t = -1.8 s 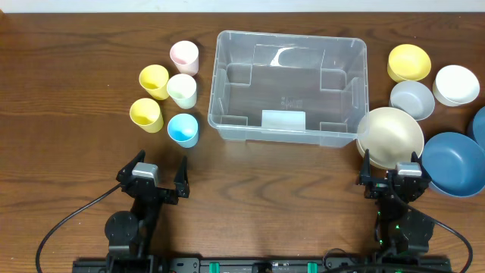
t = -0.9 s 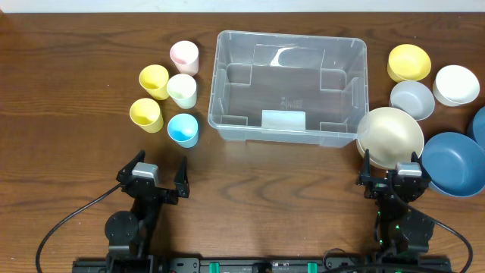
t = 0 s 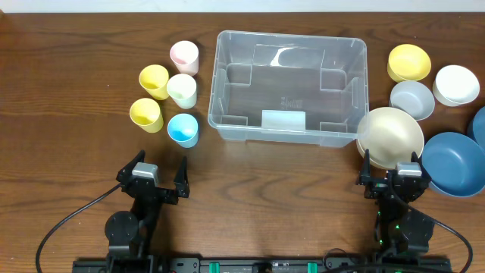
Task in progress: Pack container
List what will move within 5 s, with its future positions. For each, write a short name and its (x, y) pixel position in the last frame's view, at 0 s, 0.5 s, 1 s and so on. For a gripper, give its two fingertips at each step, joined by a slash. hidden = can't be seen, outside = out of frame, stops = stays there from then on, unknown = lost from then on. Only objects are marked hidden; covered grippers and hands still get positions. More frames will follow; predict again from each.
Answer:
robot's right gripper: (368, 148)/(412, 150) (368, 148)/(412, 150) (365, 145)/(408, 147) (379, 138)/(431, 135) (408, 117)/(468, 122) (432, 101)/outside outside outside (470, 172)/(481, 213) (464, 176)/(473, 215) (466, 187)/(473, 220)

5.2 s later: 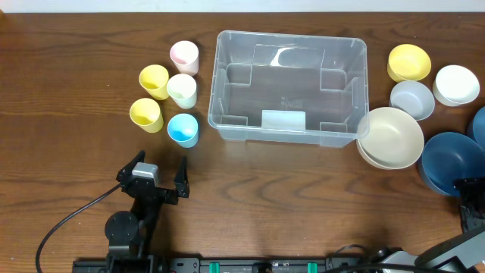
large dark blue bowl: (453, 165) (454, 174) (450, 187) (480, 172) hidden hidden (281, 72) (268, 89) (261, 93) stops
robot's right gripper: (465, 189)/(473, 222) (466, 206)/(469, 217) (461, 223)/(461, 223) outside outside (325, 71)/(325, 71) (307, 92)/(307, 92) (294, 106)/(294, 106) (289, 104)/(295, 108) (280, 102)/(292, 107) (371, 47)/(405, 73)

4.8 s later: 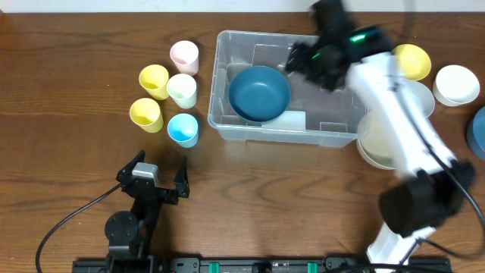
large cream bowl: (390, 138) (390, 138) (390, 138) (392, 142) (395, 148) (398, 154) (419, 102) (411, 31) (293, 45) (269, 66) (261, 74)
robot's right gripper: (292, 62)/(319, 75) (447, 92)/(479, 125) (415, 134)/(446, 162) (399, 154)/(429, 180) (407, 166)/(429, 186) (417, 173)/(417, 173) outside (431, 31)/(431, 31) (308, 66)/(308, 66) (294, 82)/(294, 82) (289, 88)/(289, 88)

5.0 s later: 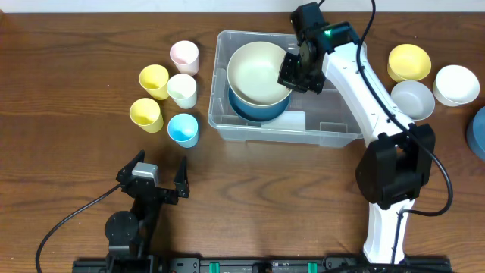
large cream bowl: (261, 74) (258, 74) (260, 92) stops
robot's right gripper: (289, 88)/(289, 88) (287, 87)/(287, 88) (277, 84)/(296, 91) (310, 54)/(346, 71) (475, 74)/outside (480, 120)/outside (467, 125)/outside (457, 139)/(483, 149) (471, 146)/(477, 148) outside (475, 20)/(475, 20)

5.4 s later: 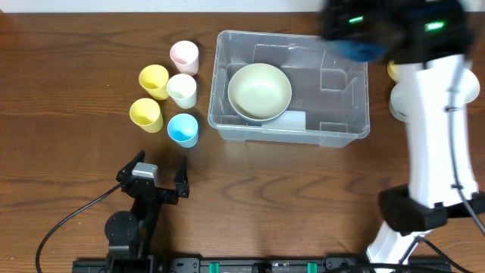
large dark blue bowl: (365, 24) (303, 49) (277, 71) (270, 75) (267, 80) (260, 89) stops
small grey bowl: (411, 101) (411, 101) (411, 101) (411, 101) (411, 101) (411, 101) (411, 101) (411, 101) (411, 101) (411, 101) (416, 113)
robot's right gripper: (313, 15)/(313, 15) (262, 62)/(262, 62) (246, 83)/(246, 83) (239, 86)/(239, 86) (236, 86)/(241, 85) (222, 90)/(253, 80) (291, 40)/(333, 41) (411, 64)/(449, 87) (423, 100)/(453, 126) (414, 110)/(438, 133) (424, 125)/(430, 131)

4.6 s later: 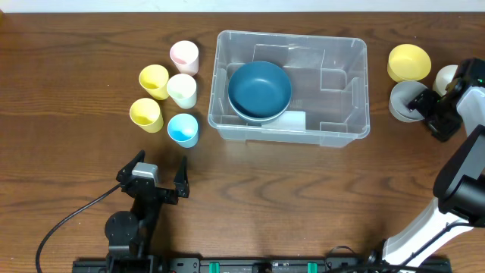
small grey bowl: (411, 101) (417, 116) (415, 123) (382, 104) (349, 84) (321, 69) (317, 74) (312, 80) (314, 83) stops
robot's right gripper: (414, 111)/(436, 132) (428, 130)/(430, 133) (452, 145)/(452, 145) (481, 30)/(481, 30) (361, 65)/(361, 65) (339, 80)/(339, 80) (334, 84)/(334, 84) (331, 89)/(332, 89) (320, 88)/(338, 96) (316, 75)/(340, 86) (392, 27)/(427, 50)

